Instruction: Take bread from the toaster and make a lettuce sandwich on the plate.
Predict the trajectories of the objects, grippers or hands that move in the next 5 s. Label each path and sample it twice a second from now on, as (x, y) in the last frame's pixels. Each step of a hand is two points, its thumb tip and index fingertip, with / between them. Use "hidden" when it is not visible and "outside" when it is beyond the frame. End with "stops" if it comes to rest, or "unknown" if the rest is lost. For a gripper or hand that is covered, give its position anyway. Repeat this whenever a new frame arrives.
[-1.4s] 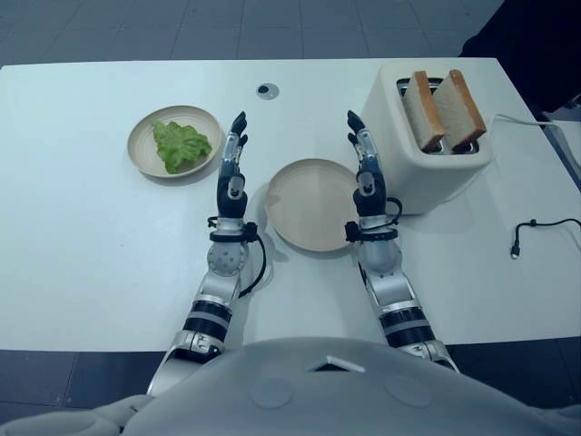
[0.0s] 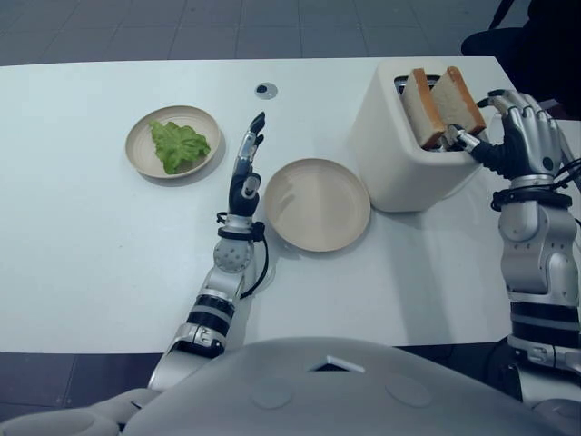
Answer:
slice of bread: (457, 110) (381, 153) (313, 193) (277, 219) (278, 223) (281, 223) (291, 232) (306, 249) (307, 256) stops
slice of bread: (422, 111) (426, 111) (428, 111) (428, 111) (428, 111) (428, 111) (428, 111) (427, 111) (425, 111) (447, 72) (368, 149)
green lettuce leaf: (178, 145) (178, 145) (178, 145) (178, 145) (172, 141) (181, 140) (236, 171) (283, 215) (293, 241) (297, 252) (297, 252)
large beige plate: (318, 204) (318, 204) (304, 211) (282, 225) (281, 228) (281, 227) (290, 236) (305, 251) (306, 256) stops
left robot hand: (253, 182)/(263, 113) (250, 182)/(259, 112) (235, 171)/(225, 105) (204, 149)/(171, 102) (183, 150)/(162, 118) (186, 155)/(182, 131) (235, 183)/(237, 164) (279, 233)/(288, 207) (290, 254)/(311, 212) (266, 226)/(288, 160) (187, 197)/(210, 91)
right robot hand: (450, 129)/(478, 104) (393, 149)/(413, 128) (335, 179)/(349, 161) (292, 205)/(297, 178) (276, 207)/(274, 148) (288, 199)/(283, 115) (400, 162)/(403, 59) (504, 131)/(520, 28) (438, 137)/(464, 72) (458, 78)/(492, 43) (392, 134)/(412, 117)

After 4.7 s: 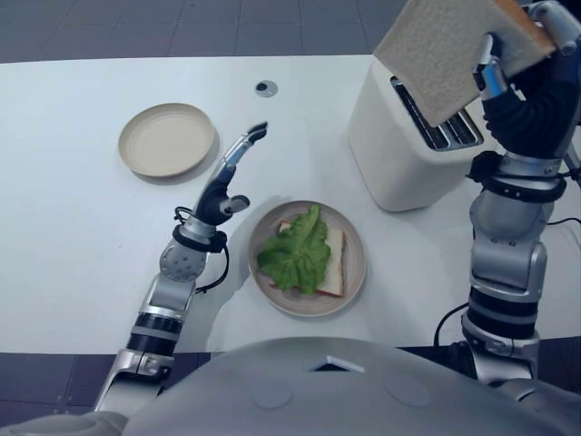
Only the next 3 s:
slice of bread: (308, 259) (308, 259) (322, 255) (334, 243) (327, 220) (314, 190) (300, 160)
slice of bread: (461, 45) (306, 218) (307, 241) (316, 237) (310, 215) (296, 185) (282, 154)
green lettuce leaf: (297, 252) (297, 253) (311, 257) (322, 251) (315, 227) (301, 197) (288, 166)
large beige plate: (307, 258) (307, 258) (316, 257) (325, 249) (321, 226) (309, 195) (297, 163)
left robot hand: (247, 202)/(267, 124) (147, 193)/(172, 69) (238, 287)/(281, 205) (267, 311)/(312, 251) (269, 283)/(301, 235) (269, 256)/(280, 223) (269, 229)/(260, 212)
right robot hand: (489, 37)/(526, 11) (328, 199)/(336, 188) (321, 205)/(321, 198) (376, 196)/(346, 156) (394, 194)/(357, 140) (365, 194)/(348, 158) (336, 194)/(339, 175)

